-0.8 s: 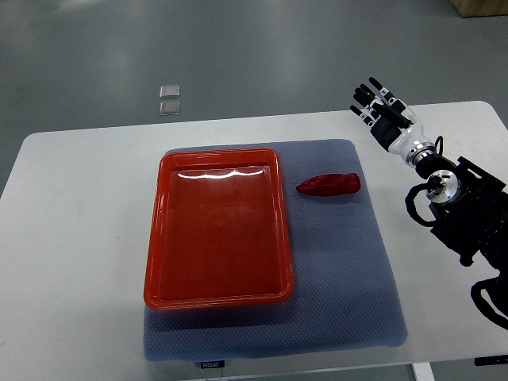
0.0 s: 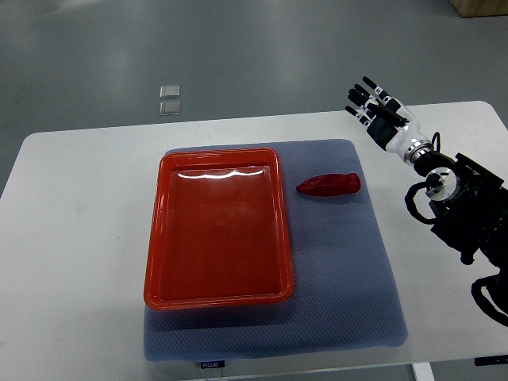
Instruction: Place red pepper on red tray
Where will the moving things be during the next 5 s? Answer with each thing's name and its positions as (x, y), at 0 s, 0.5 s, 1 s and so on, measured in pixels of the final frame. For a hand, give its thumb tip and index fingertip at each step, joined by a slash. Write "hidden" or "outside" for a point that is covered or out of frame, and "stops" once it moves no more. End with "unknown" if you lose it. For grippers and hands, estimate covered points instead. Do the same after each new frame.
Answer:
red pepper: (329, 185) (329, 185) (329, 185) (329, 185) (329, 185) (329, 185) (329, 185) (332, 184) (331, 152) (294, 131) (253, 149)
black and white robot hand: (370, 105)/(364, 78) (364, 124)/(346, 95) (358, 143)/(328, 113) (352, 163)/(310, 130) (339, 187)/(302, 154) (342, 198)/(314, 162) (341, 197)/(322, 175) (344, 193)/(328, 174) (344, 158)/(330, 140) (310, 136)/(293, 118) (270, 153)/(252, 136)

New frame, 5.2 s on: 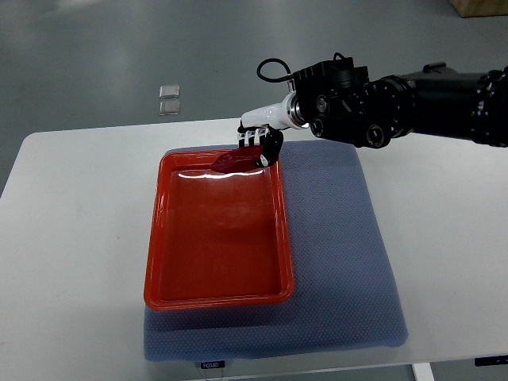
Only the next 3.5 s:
red pepper: (242, 160) (228, 186) (221, 211) (224, 218) stops
black and white robot hand: (258, 164)/(240, 148) (243, 192)/(229, 174) (237, 217)/(223, 199) (239, 228)/(212, 195) (210, 201)/(179, 157) (239, 166)/(216, 123) (322, 141)/(309, 108) (371, 125)/(364, 98)

